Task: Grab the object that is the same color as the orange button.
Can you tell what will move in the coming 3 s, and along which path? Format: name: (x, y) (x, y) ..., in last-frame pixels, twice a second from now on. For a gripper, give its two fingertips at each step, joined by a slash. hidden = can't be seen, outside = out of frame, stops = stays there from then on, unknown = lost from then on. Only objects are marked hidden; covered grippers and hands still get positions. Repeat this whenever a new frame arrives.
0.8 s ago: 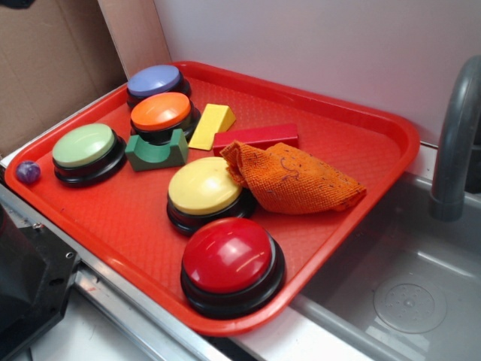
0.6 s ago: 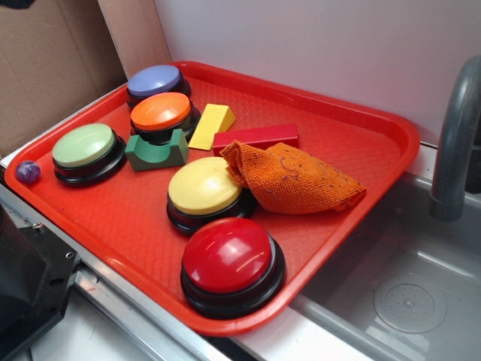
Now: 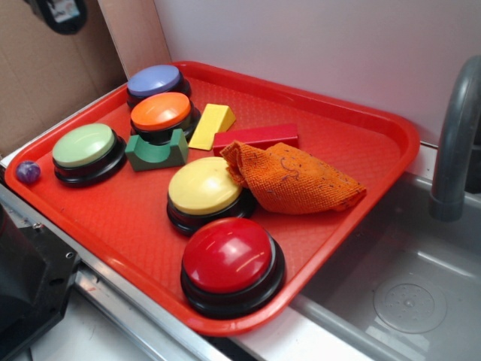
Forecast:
orange cloth: (292, 179) (292, 179) (292, 179) (293, 178) (293, 178) (261, 136) (242, 111)
robot's right gripper: (55, 9)/(80, 29) (166, 59)/(187, 88) (239, 119)/(259, 157) (268, 160)/(284, 202) (274, 176)/(286, 204) (256, 159)/(265, 174) (183, 82)/(196, 90)

